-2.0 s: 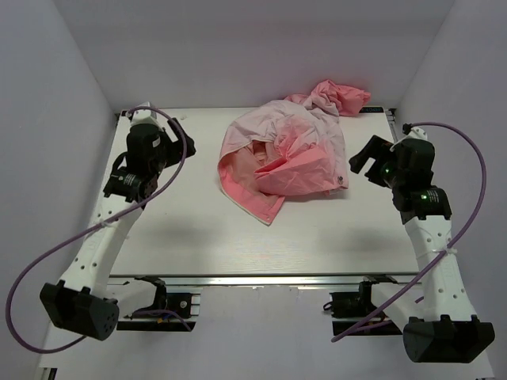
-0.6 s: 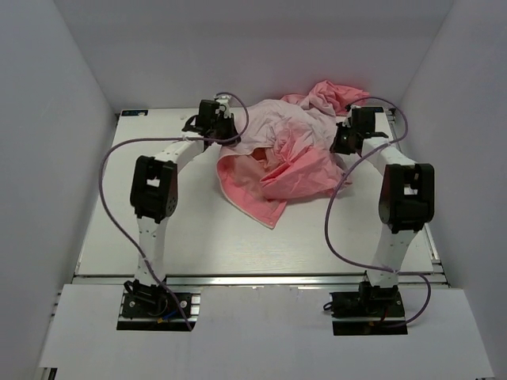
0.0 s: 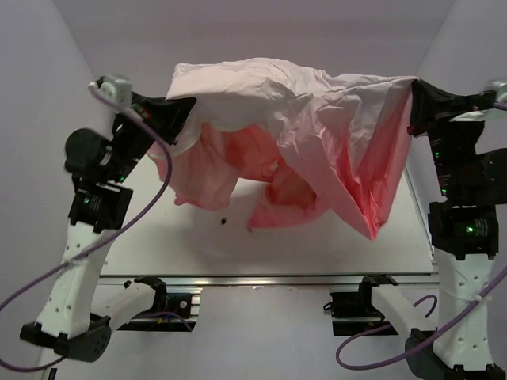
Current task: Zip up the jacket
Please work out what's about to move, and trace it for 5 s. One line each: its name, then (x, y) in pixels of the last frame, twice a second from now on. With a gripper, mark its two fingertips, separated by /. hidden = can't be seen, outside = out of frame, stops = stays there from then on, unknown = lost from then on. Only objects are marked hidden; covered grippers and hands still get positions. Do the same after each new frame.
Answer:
pink ombre jacket: (289, 142) (305, 182) (286, 215) (282, 215) (282, 214) (285, 209) (284, 204) (283, 200) (281, 185) (276, 180) (276, 180)
robot's left gripper: (192, 94)/(192, 94) (212, 106)/(212, 106) (206, 174)/(229, 167) (206, 205)/(227, 199) (209, 218)/(230, 211) (206, 209)/(228, 203) (224, 158)/(247, 157) (256, 164)/(276, 167) (253, 141)/(271, 139) (230, 130)/(249, 126) (185, 234)/(204, 218)
robot's right gripper: (417, 77)/(417, 77) (384, 60)/(384, 60) (323, 145)/(346, 146) (332, 214)/(359, 216) (324, 144)/(324, 144) (324, 99)/(345, 107) (332, 176)/(356, 183) (336, 198)/(359, 206) (321, 150)/(343, 154) (320, 149)/(344, 151) (304, 209)/(327, 209)

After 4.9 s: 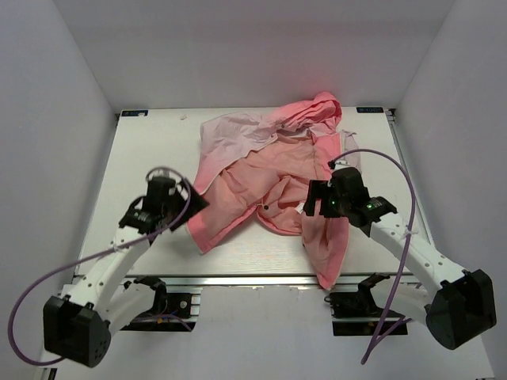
robot's left gripper: (188, 218)/(207, 203) (190, 246)/(204, 232) (193, 222)/(193, 222) (204, 161)/(204, 161) (233, 110)/(233, 110) (198, 103)/(198, 103) (176, 101)/(176, 101) (181, 99)/(181, 99) (260, 131)/(260, 131) (291, 231)/(300, 245) (254, 170)/(276, 178)
robot's right gripper: (304, 207)/(327, 207) (308, 206)/(332, 206) (316, 206)/(341, 208) (328, 214)/(354, 220) (305, 223)/(328, 222) (259, 188)/(278, 183) (260, 206)/(260, 206) (241, 244)/(241, 244) (287, 213)/(309, 211) (343, 200)/(365, 214) (327, 205)/(350, 213)

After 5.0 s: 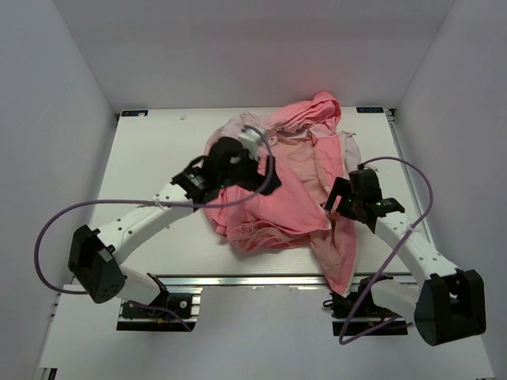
pink ombre jacket: (284, 183) (277, 179) (265, 168) (264, 168) (259, 167) (255, 168) (255, 168) (255, 169) (266, 172) (255, 178) (254, 178)
robot's left gripper: (258, 174)/(280, 183) (224, 198)/(244, 194) (194, 166)/(213, 158) (192, 153)/(211, 146) (197, 166)/(214, 158) (195, 167)/(212, 159) (195, 169)/(213, 161) (197, 171)/(214, 163) (197, 171)/(214, 163) (192, 177)/(210, 167) (210, 178)/(229, 173)
robot's right gripper: (327, 205)/(350, 213) (318, 197)/(340, 204) (309, 155)/(331, 160) (348, 198)/(372, 209) (347, 214)/(347, 214) (254, 244)/(268, 233) (275, 225)/(297, 217) (287, 229)/(293, 229) (360, 197)/(360, 197) (254, 259)/(263, 249) (291, 180)/(315, 181)

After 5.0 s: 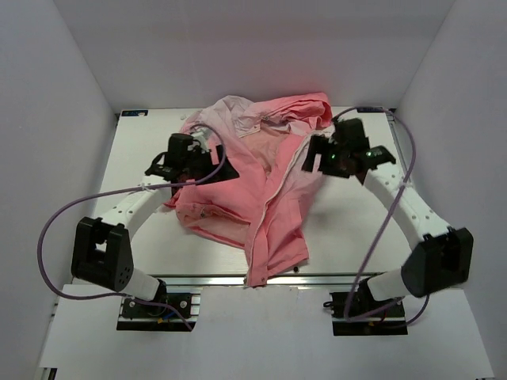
pink ombre jacket: (254, 178) (253, 178) (253, 178) (281, 184) (285, 184) (284, 184) (278, 181) (271, 178) (267, 177) stops
robot's left gripper: (219, 179)/(238, 175) (254, 210)/(271, 215) (266, 212)/(266, 212) (309, 214)/(309, 214) (262, 208)/(280, 209) (262, 183)/(282, 185) (230, 191)/(248, 186) (200, 188)/(218, 178) (191, 176)/(214, 169) (226, 198)/(246, 214) (234, 203)/(247, 224)
robot's right gripper: (302, 168)/(326, 172) (314, 125)/(331, 133) (320, 128)/(320, 128) (362, 114)/(363, 114) (301, 117)/(322, 120) (308, 144)/(334, 146) (313, 213)/(336, 218) (341, 186)/(363, 193) (330, 167)/(355, 171) (304, 214)/(328, 215) (300, 214)/(323, 215)

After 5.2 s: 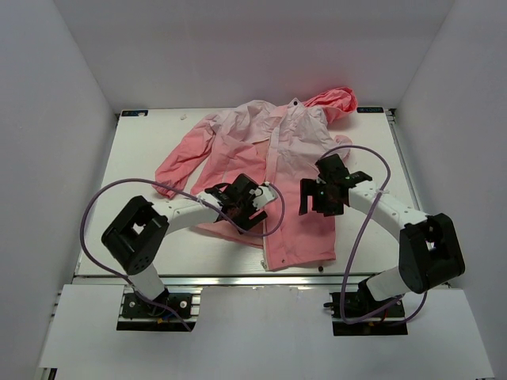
pink ombre jacket: (263, 176) (263, 176) (263, 177) (261, 181) (261, 181) (261, 164) (261, 155) (260, 161) stops
robot's left gripper: (235, 206)/(247, 225) (241, 205)/(241, 205) (221, 207)/(221, 207) (196, 253)/(222, 255) (229, 223)/(254, 227) (226, 214)/(247, 212) (222, 185)/(242, 181) (208, 183)/(230, 178) (199, 201)/(221, 193) stops
robot's right gripper: (300, 213)/(323, 214) (299, 212)/(322, 213) (299, 217)/(321, 218) (300, 212)/(322, 214) (309, 235)/(332, 237) (301, 216)/(324, 220) (300, 187)/(321, 186) (268, 223)/(290, 212) (252, 233)/(273, 229) (252, 234)/(268, 231) (269, 232)/(269, 232)

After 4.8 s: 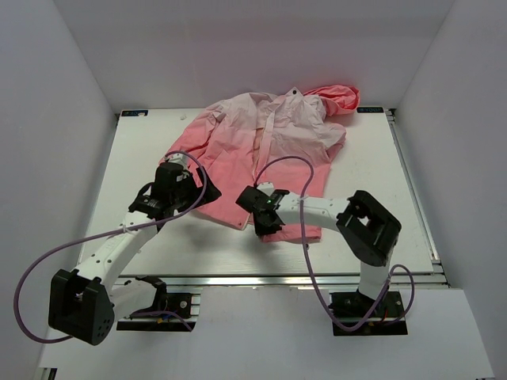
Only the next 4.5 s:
robot's left gripper: (198, 201)/(220, 193) (226, 201)/(244, 200) (257, 201)/(270, 205) (270, 197)/(281, 205) (272, 197)/(282, 208) (232, 206)/(255, 209) (221, 222)/(241, 227) (225, 225)/(239, 228) (231, 227)/(233, 228) (239, 213)/(241, 214)
robot's right gripper: (265, 232)/(265, 232) (271, 210)/(271, 210) (271, 201)/(271, 201) (271, 200)/(271, 200) (274, 197)/(274, 197) (285, 206)/(285, 206) (290, 213)/(290, 213) (293, 217)/(293, 217) (298, 216)/(298, 216) (302, 211)/(302, 211)

